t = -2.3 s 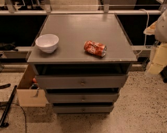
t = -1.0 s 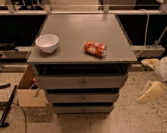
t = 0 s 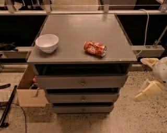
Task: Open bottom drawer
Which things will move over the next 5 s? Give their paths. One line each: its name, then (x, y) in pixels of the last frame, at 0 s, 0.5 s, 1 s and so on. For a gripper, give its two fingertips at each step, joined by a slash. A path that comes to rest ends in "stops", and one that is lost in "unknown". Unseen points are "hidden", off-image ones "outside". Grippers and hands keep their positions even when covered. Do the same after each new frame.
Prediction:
robot gripper with yellow fingers: (141, 60)/(133, 99) (130, 70)/(121, 103) (127, 79)/(117, 108) (125, 80)/(115, 109) (118, 82)/(109, 110) (110, 86)/(107, 116) (108, 87)/(105, 117) (112, 92)/(103, 119) (111, 96)/(99, 121) (107, 99)/(95, 122) (105, 103)/(93, 125)

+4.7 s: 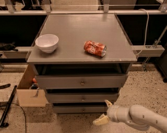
robot gripper with yellow fingers: (105, 101)/(93, 123) (106, 104)/(93, 125) (106, 107)/(94, 127) (105, 109)/(93, 127) (106, 109)/(96, 127) (103, 106)/(94, 123) (102, 104)/(93, 122) (103, 103)/(93, 119) (102, 102)/(92, 117) (102, 102)/(92, 116) (99, 104)/(94, 112)

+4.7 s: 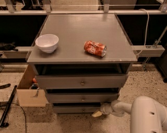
gray drawer with round knob: (83, 108) (83, 108) (83, 109) (83, 111) (83, 112) (83, 112) (83, 111) stops
robot gripper with yellow fingers: (102, 102)/(92, 116) (98, 105)/(95, 111) (98, 108)/(97, 111) (100, 111)/(98, 114) (102, 114)/(100, 117) (104, 117)/(102, 123) (105, 114)/(99, 126) (105, 110)/(96, 127) (105, 110)/(96, 127) (106, 112)/(99, 131) (105, 111)/(99, 131)

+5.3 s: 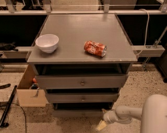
robot gripper with yellow fingers: (102, 109)/(97, 130) (101, 107)/(95, 127) (99, 105)/(93, 125) (100, 105)/(94, 124) (100, 105)/(94, 124) (100, 104)/(94, 124) (100, 104)/(93, 123) (99, 106)/(93, 120) (97, 109)/(94, 117) (97, 111)/(94, 119) (97, 112)/(94, 119)

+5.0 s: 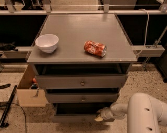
robot gripper with yellow fingers: (97, 112)/(94, 119) (97, 111)/(95, 119) (97, 110)/(95, 118) (97, 111)/(95, 118) (97, 115)/(95, 122) (97, 115)/(95, 122) (97, 115)/(95, 122) (98, 113)/(95, 122) (100, 109)/(94, 124) (99, 113)/(95, 124) (98, 118)/(97, 125)

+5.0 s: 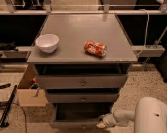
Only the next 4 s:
robot gripper with yellow fingers: (98, 118)/(97, 125) (98, 118)/(97, 126) (98, 118)/(97, 126) (99, 116)/(96, 128) (102, 112)/(96, 132) (101, 116)/(96, 130) (100, 120)/(97, 129) (99, 122)/(97, 130) (100, 121)/(97, 130)

